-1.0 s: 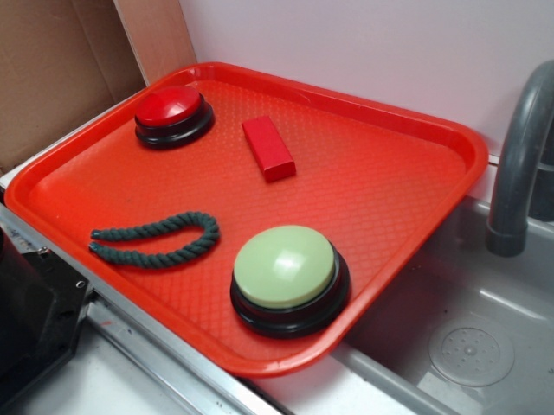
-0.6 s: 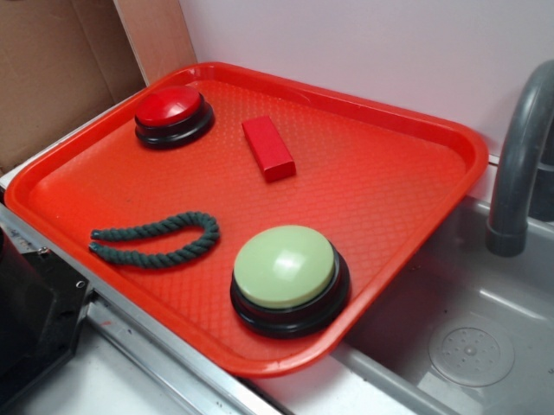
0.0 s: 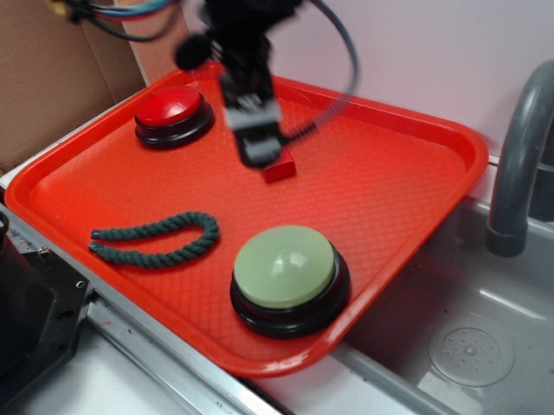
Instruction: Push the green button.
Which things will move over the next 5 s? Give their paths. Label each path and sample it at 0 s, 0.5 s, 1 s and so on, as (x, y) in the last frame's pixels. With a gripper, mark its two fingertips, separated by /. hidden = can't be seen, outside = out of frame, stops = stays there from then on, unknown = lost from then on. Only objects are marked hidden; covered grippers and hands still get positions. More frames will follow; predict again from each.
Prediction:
robot's right gripper: (246, 85)/(262, 142) (273, 196)/(275, 263) (278, 236)/(284, 303) (305, 240)/(310, 306) (249, 124)/(254, 182) (221, 85)/(228, 139) (249, 154)/(259, 210) (290, 248)/(300, 310) (296, 220)/(301, 282) (257, 136)/(262, 192) (219, 120)/(229, 171)

